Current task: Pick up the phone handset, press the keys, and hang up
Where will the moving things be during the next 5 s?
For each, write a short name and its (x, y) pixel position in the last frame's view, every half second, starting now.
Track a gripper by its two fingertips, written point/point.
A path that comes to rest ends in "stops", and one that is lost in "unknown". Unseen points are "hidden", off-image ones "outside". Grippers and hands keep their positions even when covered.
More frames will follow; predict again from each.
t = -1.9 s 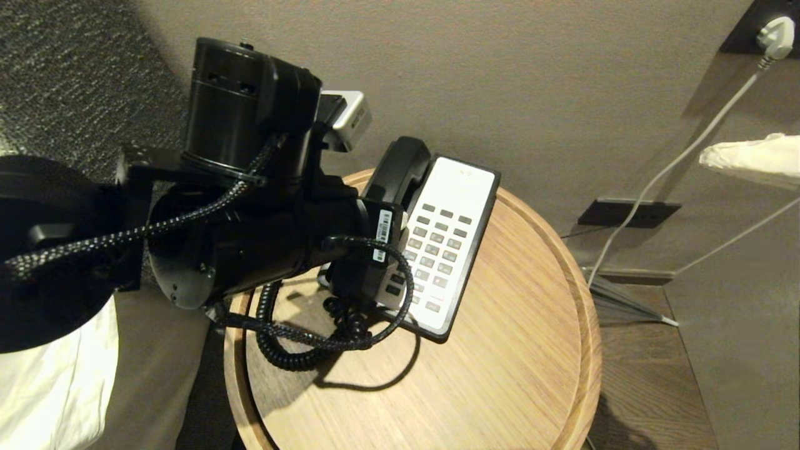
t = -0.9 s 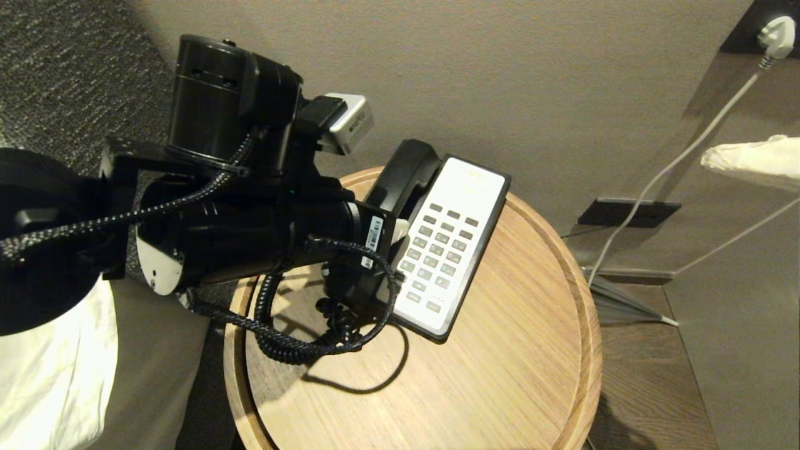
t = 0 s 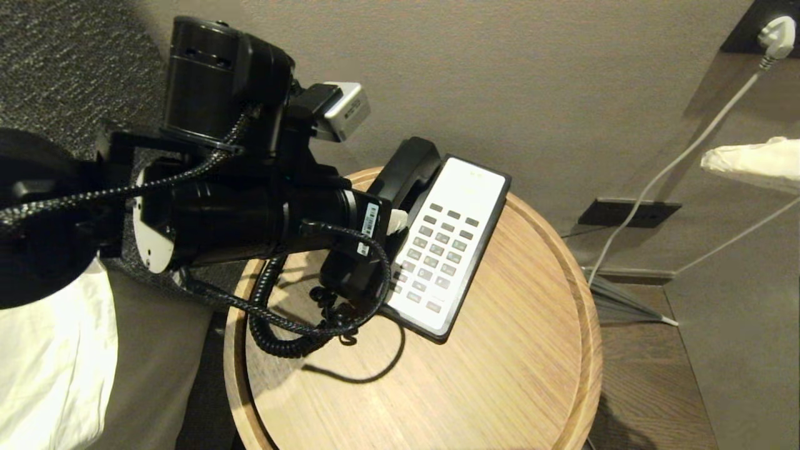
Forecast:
robot's left gripper: (374, 206)/(402, 216) (377, 213)/(404, 222) (375, 213)/(401, 223) (373, 216)/(398, 225) (372, 225)/(397, 235) (376, 216)/(402, 225) (381, 215)/(407, 224) (377, 215)/(416, 230) (366, 206)/(420, 225) (347, 189)/(410, 207) (345, 179)/(353, 180)
robot's right gripper: (706, 161)/(707, 162) (707, 159)/(708, 160) (707, 158)/(708, 159) (705, 156)/(707, 157) (704, 155)/(705, 156) (701, 159)/(702, 160) (703, 161)/(704, 162) (699, 162)/(700, 163) (698, 165)/(699, 166) (683, 184)/(684, 184) (625, 208)/(626, 209)

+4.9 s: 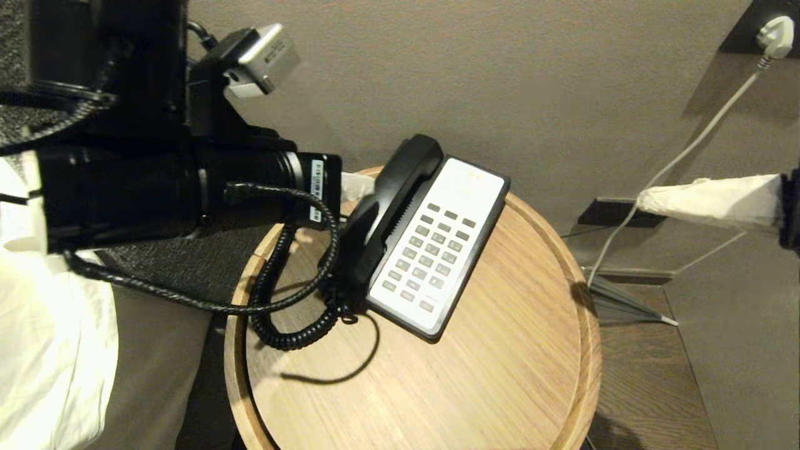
robot's left gripper: (345, 180)/(366, 183) (278, 155)/(281, 155) (206, 119)/(209, 118) (169, 104)/(172, 103) (158, 101)/(160, 99) (151, 100)/(153, 98) (151, 104)/(153, 103) (149, 113)/(151, 111) (145, 113)/(147, 111) (141, 123)/(143, 121) (137, 172)/(139, 171)
robot's right gripper: (639, 201)/(640, 202) (527, 247)/(528, 247) (467, 302)/(469, 301) (439, 317)/(441, 317) (431, 322)/(433, 322) (434, 317)/(436, 317) (429, 300)/(431, 300) (429, 304)/(431, 304) (426, 306)/(428, 306) (430, 304)/(432, 303) (449, 292)/(450, 292)

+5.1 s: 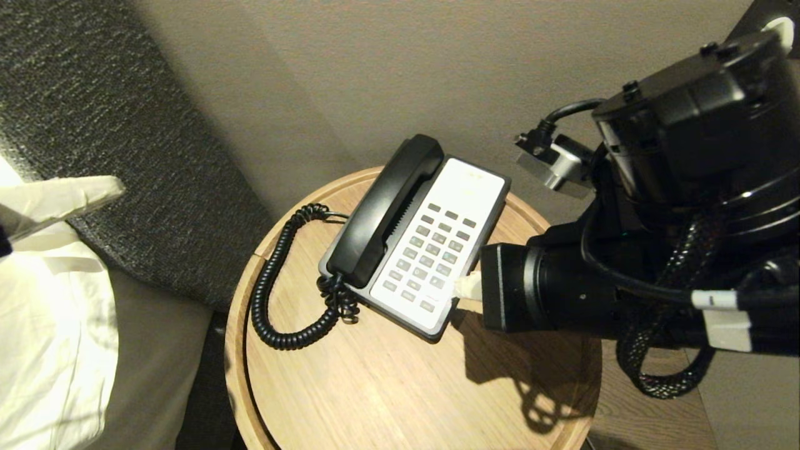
robot's left gripper: (109, 187)/(111, 186) outside outside outside outside stops
robot's right gripper: (458, 287)/(459, 287) (483, 260)/(485, 260) (501, 247)/(502, 247) (516, 237)/(518, 237) (525, 235)/(527, 236) (544, 234)/(546, 234) (722, 215)/(723, 215) outside outside outside outside

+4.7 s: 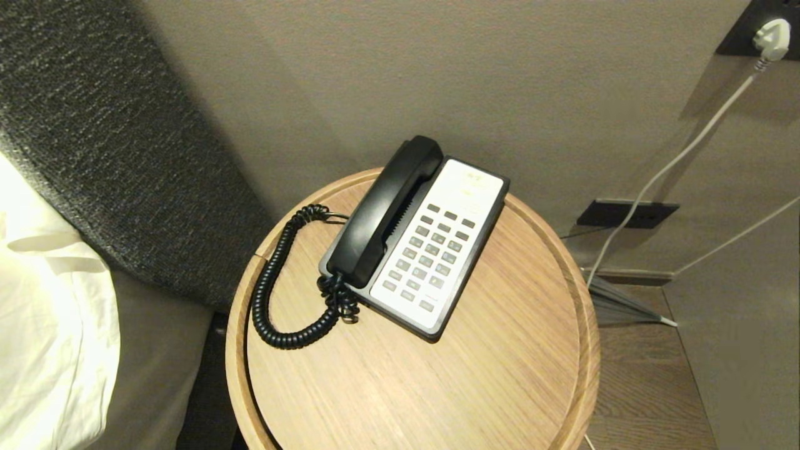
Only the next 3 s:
black phone handset: (384, 210) (384, 210) (384, 213) (386, 221) (388, 232) (390, 244) (391, 254)
phone base with white keypad: (416, 239) (416, 239) (416, 240) (414, 246) (414, 255) (414, 264) (414, 273)

